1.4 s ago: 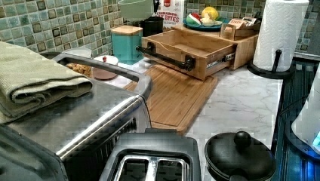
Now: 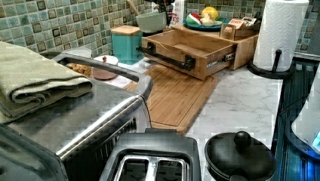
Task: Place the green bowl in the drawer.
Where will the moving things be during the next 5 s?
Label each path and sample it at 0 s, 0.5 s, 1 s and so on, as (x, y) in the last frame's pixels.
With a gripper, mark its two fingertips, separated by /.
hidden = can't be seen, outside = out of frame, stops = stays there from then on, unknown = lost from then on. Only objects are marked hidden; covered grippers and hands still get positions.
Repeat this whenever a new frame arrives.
green bowl: (151, 22) (171, 17) (181, 13) (182, 26) (183, 39) (186, 50) (189, 51) stops
robot gripper: (164, 20)/(167, 21) (180, 16)/(183, 17) (190, 11)/(192, 13) (191, 26)/(193, 27) (192, 40)/(194, 41) (195, 52)/(197, 53) (193, 52)/(202, 55) (191, 51)/(208, 55) stops

